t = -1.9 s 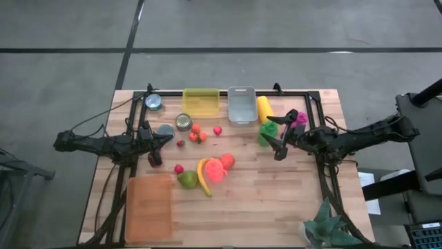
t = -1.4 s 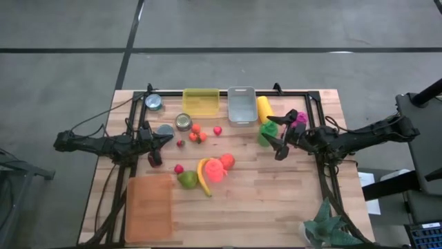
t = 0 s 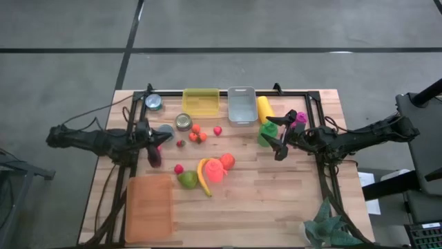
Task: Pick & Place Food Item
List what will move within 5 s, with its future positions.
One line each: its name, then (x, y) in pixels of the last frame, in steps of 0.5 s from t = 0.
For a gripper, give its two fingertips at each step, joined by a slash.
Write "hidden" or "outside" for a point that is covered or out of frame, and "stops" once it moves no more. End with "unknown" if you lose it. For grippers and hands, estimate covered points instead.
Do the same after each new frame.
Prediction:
robot's left gripper: (172, 135)/(172, 135) (189, 138)/(189, 139) (198, 146)/(201, 160) (207, 154)/(210, 171) (211, 156)/(214, 173) (212, 154)/(215, 171) (212, 154)/(216, 170) (213, 154)/(217, 170) (215, 154)/(219, 170) (216, 157)/(219, 167) (216, 155)/(219, 165)

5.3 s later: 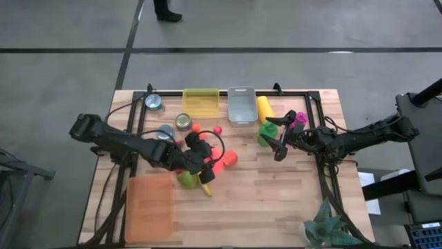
coral red bottle: (214, 160) (198, 168) (181, 175) (167, 182) (166, 181) (175, 168) (182, 167) (184, 172) (175, 178) (156, 189) (144, 192)
robot's left gripper: (215, 149)/(219, 159) (195, 147)/(201, 157) (171, 155)/(179, 162) (162, 166)/(169, 174) (162, 167)/(168, 176) (172, 152)/(179, 161) (186, 157)/(189, 169) (190, 163)/(192, 175) (179, 168)/(181, 180) (160, 177)/(162, 189) (147, 180)/(149, 192)

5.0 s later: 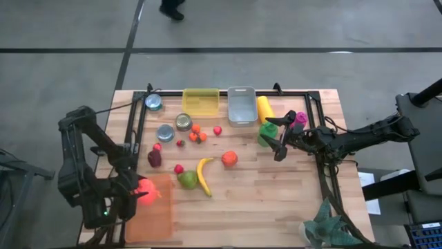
coral red bottle: (144, 192) (141, 193) (139, 193) (140, 190) (140, 188) (139, 189) stops
robot's left gripper: (147, 180)/(149, 192) (142, 180)/(145, 192) (140, 181)/(143, 192) (141, 178)/(144, 189) (141, 176)/(144, 186) (137, 177)/(141, 189) (136, 178)/(141, 190) (137, 179)/(141, 192) (148, 172)/(152, 186) (174, 147)/(181, 159) (207, 129)/(213, 141)

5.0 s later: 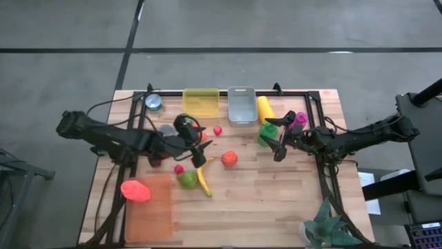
robot's left gripper: (207, 129)/(213, 141) (218, 132)/(221, 145) stops
robot's right gripper: (260, 135)/(264, 120) (260, 135)/(264, 120) (260, 135)/(264, 120) (260, 135)/(264, 120) (261, 134)/(265, 118) (264, 131)/(271, 118) (277, 124)/(287, 111) (270, 121)/(282, 110) (269, 119)/(280, 110) (265, 124)/(275, 113) (264, 123)/(274, 113)

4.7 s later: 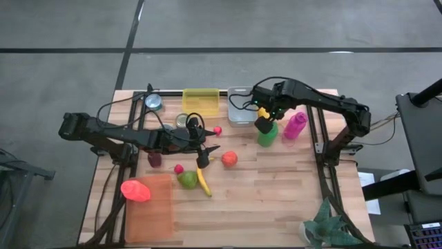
green bottle: (267, 133) (267, 133) (267, 133) (267, 133) (267, 133) (267, 133) (267, 134) (267, 134) (265, 137) (259, 151) (251, 172)
robot's right gripper: (266, 124)/(276, 114) (264, 126)/(273, 115) (269, 130)/(277, 118) (267, 133)/(275, 122) (267, 133)/(275, 122) (267, 133)/(275, 122) (268, 131)/(273, 124) (268, 132)/(273, 124) (266, 134)/(271, 126) (263, 149)/(267, 141) (254, 170)/(256, 160)

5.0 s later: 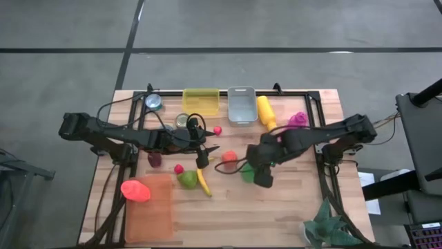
green bottle: (251, 172) (233, 186) (225, 196) (224, 203) (224, 207) stops
robot's right gripper: (254, 170)/(256, 160) (236, 184)/(237, 173) (228, 194)/(229, 183) (225, 202)/(226, 190) (226, 202)/(226, 191) (227, 204)/(227, 193) (228, 204)/(228, 193) (226, 205)/(226, 190) (226, 202)/(226, 186) (229, 203)/(230, 187) (229, 204)/(231, 188)

